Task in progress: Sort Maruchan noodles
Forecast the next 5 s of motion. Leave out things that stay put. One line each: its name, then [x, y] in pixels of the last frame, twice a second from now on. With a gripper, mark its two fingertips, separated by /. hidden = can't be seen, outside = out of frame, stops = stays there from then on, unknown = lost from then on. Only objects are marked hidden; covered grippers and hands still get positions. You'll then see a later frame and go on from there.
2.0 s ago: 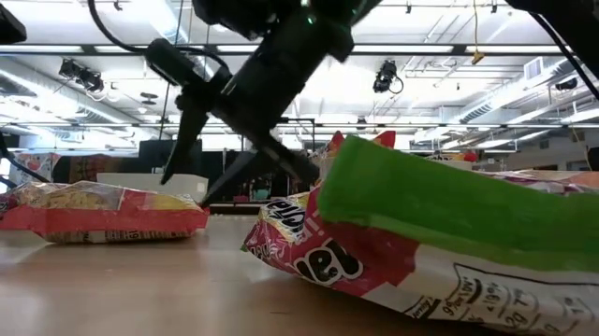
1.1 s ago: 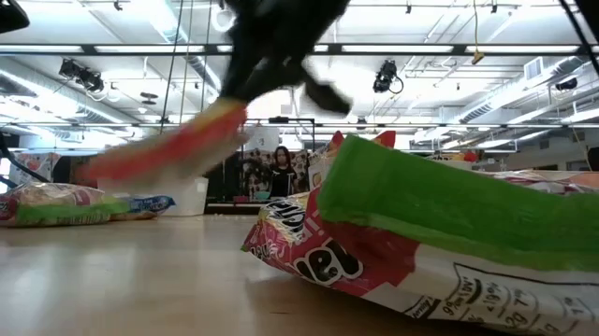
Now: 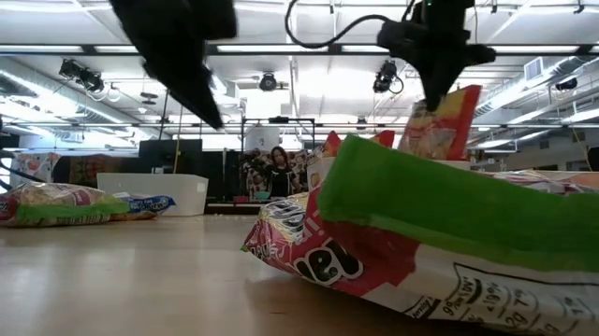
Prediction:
red-taped yellow noodle packet: [438, 131] [427, 142] [416, 154] [394, 162] [389, 165] [391, 165] [392, 166] [393, 169] [401, 166] [416, 147] [416, 150]
white bin of red-taped packets: [389, 192] [387, 192] [386, 192] [379, 192] [376, 192] [376, 192] [376, 192] [376, 192] [378, 189] [380, 188] [382, 187]
robot's left gripper: [222, 131]/[220, 126] [259, 208]/[258, 209] [284, 202]/[286, 200] [298, 192]/[302, 190] [295, 194]/[299, 191] [296, 188]/[302, 181] [291, 182]/[299, 174] [273, 150]/[280, 141] [273, 146]/[280, 137] [264, 147]/[268, 138] [262, 153]/[266, 146]
robot's right gripper: [431, 111]/[432, 111] [415, 114]/[416, 115] [408, 130]/[409, 130] [367, 153]/[368, 153] [370, 140]/[389, 148] [368, 98]/[388, 109] [362, 117]/[382, 125] [363, 173]/[377, 175] [371, 167]/[383, 170] [377, 149]/[391, 154] [388, 179]/[403, 182]

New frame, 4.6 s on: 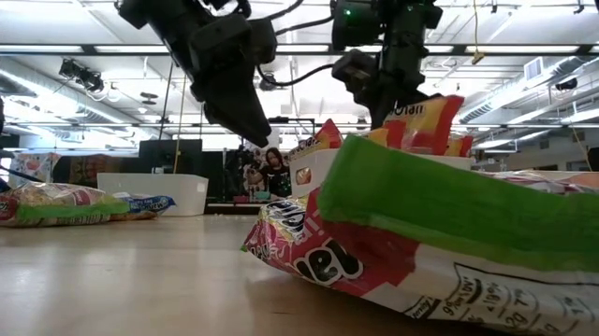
red-taped yellow noodle packet: [419, 143] [415, 152] [411, 161] [353, 162] [299, 162] [315, 163] [331, 163] [344, 163] stops
white bin of red-taped packets: [381, 188] [383, 187] [384, 187] [333, 189] [284, 190] [299, 191] [314, 191] [326, 191] stops
robot's left gripper: [263, 146]/[267, 138] [257, 154]/[261, 147] [200, 161]/[199, 162] [165, 162]/[163, 166] [113, 149]/[106, 156] [120, 185]/[114, 191] [209, 189]/[210, 187] [114, 178]/[117, 185] [76, 200]/[85, 206] [135, 177]/[141, 169] [157, 143]/[115, 147]
robot's right gripper: [381, 144]/[395, 149] [383, 189]/[402, 191] [365, 134]/[400, 147] [443, 159]/[473, 163] [364, 141]/[398, 171] [360, 102]/[391, 138] [364, 59]/[392, 103] [370, 55]/[396, 101] [387, 36]/[414, 89] [402, 29]/[431, 86] [399, 32]/[427, 87]

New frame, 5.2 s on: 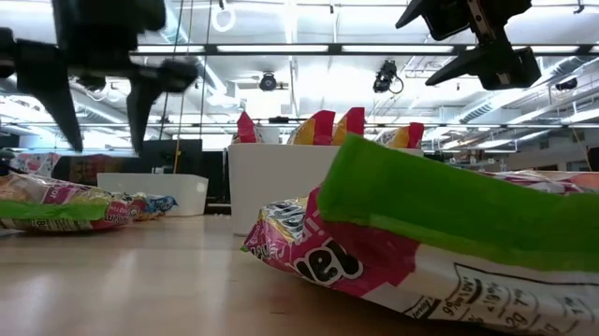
green-taped pink noodle packet: [51, 203] [36, 205] [29, 206] [31, 205] [30, 201] [67, 182] [121, 137] [154, 120] [170, 141] [186, 165] [192, 175]
robot's left gripper: [137, 155]/[83, 156] [137, 209]/[99, 207] [94, 190]/[57, 181] [95, 208]/[59, 197] [71, 219]/[44, 209] [53, 167]/[52, 166] [146, 84]/[146, 84] [162, 96]/[162, 96] [163, 113]/[163, 113] [184, 146]/[184, 146] [193, 163]/[192, 163]
robot's right gripper: [398, 32]/[428, 87] [400, 28]/[429, 84] [403, 26]/[430, 84] [397, 27]/[424, 83] [405, 20]/[431, 78] [408, 24]/[433, 81] [414, 39]/[443, 93] [404, 50]/[431, 99] [398, 59]/[422, 106] [379, 69]/[402, 112] [371, 55]/[388, 94]

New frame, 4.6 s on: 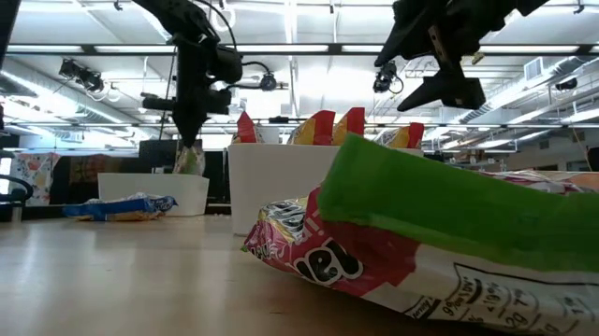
green-taped pink noodle packet: [189, 170] [193, 176] [197, 182] stops
green-taped pink noodle packet: hidden hidden hidden hidden hidden hidden hidden hidden [33, 182] [102, 136] [161, 133]
white plastic bin: [153, 194] [160, 195] [166, 195] stops
robot's left gripper: [190, 148]/[189, 148] [194, 163]/[194, 163] [203, 161]/[198, 161] [203, 112]/[197, 112] [88, 64]/[108, 56] outside/[12, 92] outside outside outside [142, 103]/[143, 103] [165, 114]/[165, 114]
robot's right gripper: [376, 69]/[398, 111] [370, 55]/[387, 93] [372, 60]/[389, 96] [386, 50]/[397, 80] [403, 58]/[411, 85] [405, 55]/[410, 81] [415, 53]/[418, 80] [416, 60]/[423, 83] [411, 70]/[420, 89] [415, 55]/[424, 78] [410, 45]/[421, 70]

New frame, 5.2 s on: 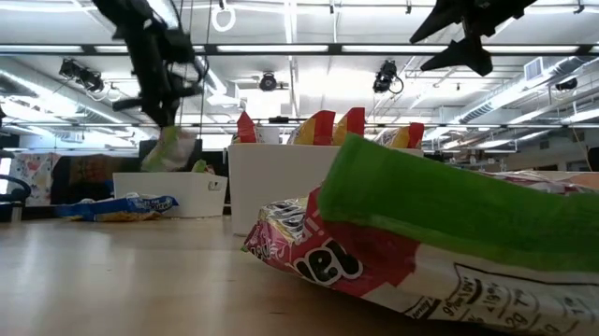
green-taped pink noodle packet: [199, 186] [206, 186] [212, 186] [212, 186] [212, 186] [212, 186] [212, 186] [211, 186] [210, 185] [213, 179] [214, 177]
green-taped pink noodle packet: [169, 152] [171, 169] [172, 182] [169, 183] [172, 194] [172, 194] [172, 194] [173, 194] [178, 190] [190, 170] [197, 168]
white plastic bin: [170, 195] [180, 195] [187, 195] [184, 195] [184, 195] [184, 195] [184, 195] [184, 195] [186, 195] [195, 195] [196, 195]
robot's left gripper: [171, 139]/[172, 139] [180, 173]/[180, 173] [163, 171]/[164, 171] [153, 163]/[160, 163] [181, 109]/[191, 104] [156, 99]/[173, 98] [170, 150]/[191, 151] [164, 192]/[185, 197] [169, 198]/[180, 202] [194, 168]/[196, 167] [208, 162]/[209, 161]
robot's right gripper: [410, 44]/[421, 70] [418, 78]/[432, 99] [405, 95]/[420, 113] [406, 94]/[420, 112] [414, 84]/[423, 103] [417, 78]/[424, 99] [420, 46]/[425, 77] [437, 32]/[440, 69] [447, 38]/[450, 74] [446, 35]/[454, 73] [420, 27]/[431, 66]

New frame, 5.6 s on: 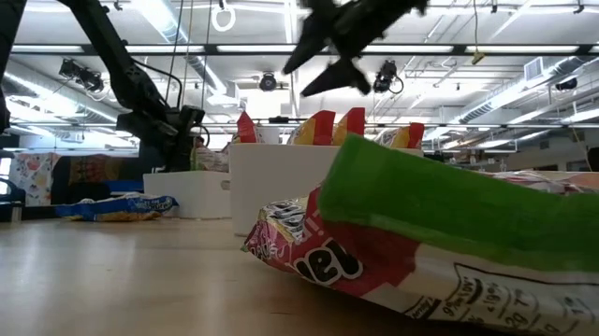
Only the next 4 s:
green-taped pink noodle packet: [202, 172] [204, 175] [201, 176] [200, 177] [201, 181] [197, 187] [194, 192] stops
robot's left gripper: [208, 171]/[209, 169] [211, 170]/[212, 168] [205, 176]/[206, 174] [209, 181]/[212, 177] [209, 175]/[219, 163] [199, 166]/[211, 156] [174, 171]/[185, 169] [170, 193]/[177, 195] [187, 197]/[193, 195]
robot's right gripper: [283, 74]/[301, 95] [234, 141]/[254, 152] [207, 190]/[227, 195] [212, 183]/[230, 187] stops

